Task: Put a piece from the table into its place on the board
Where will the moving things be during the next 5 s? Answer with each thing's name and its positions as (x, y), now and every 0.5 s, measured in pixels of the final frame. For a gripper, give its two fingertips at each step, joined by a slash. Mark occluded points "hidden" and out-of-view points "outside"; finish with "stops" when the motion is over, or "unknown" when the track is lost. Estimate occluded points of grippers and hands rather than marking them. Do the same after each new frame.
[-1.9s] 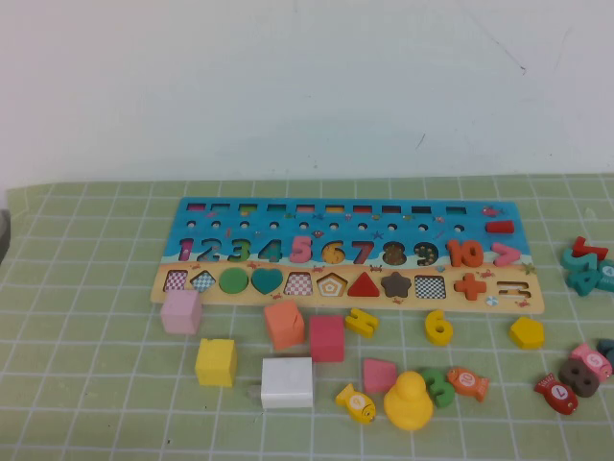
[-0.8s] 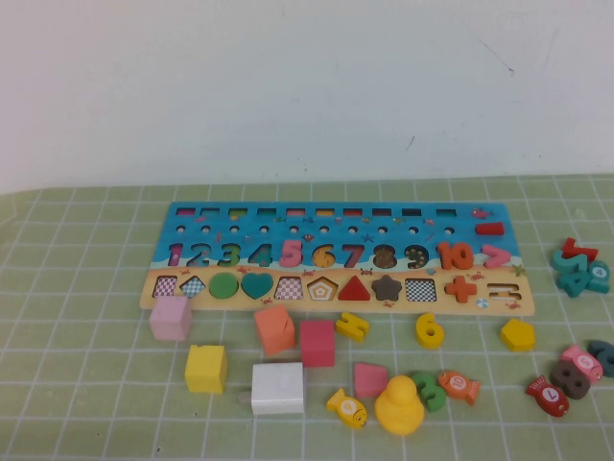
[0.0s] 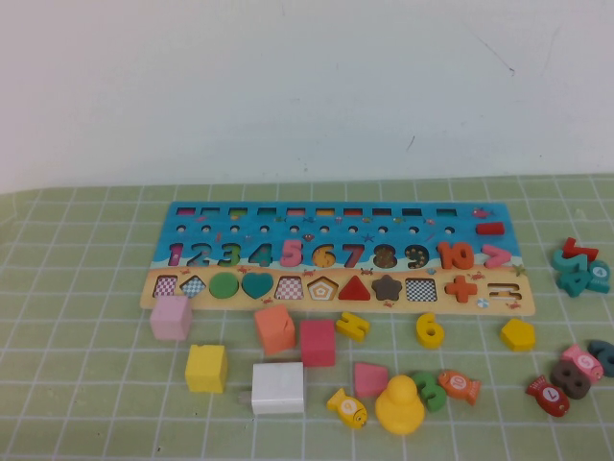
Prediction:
yellow number 6 piece: (430, 330) (430, 330) (430, 330) (430, 330) (430, 330) (430, 330) (430, 330) (430, 330) (420, 317) (371, 247) (332, 248)
robot's right gripper: outside outside outside outside (556, 320)/(556, 320) (449, 314)/(450, 314) (421, 332)/(452, 318) (415, 337)/(442, 325) (415, 335)/(437, 325) (365, 249)/(386, 243) (322, 253)/(342, 248)

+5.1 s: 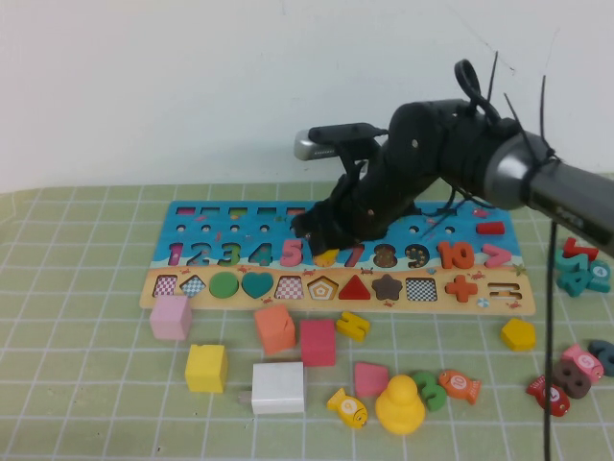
robot's right gripper: (316, 248)/(337, 243) (315, 254)/(336, 250) (308, 253)/(335, 248) (342, 149)/(368, 140) outside outside outside outside outside outside outside

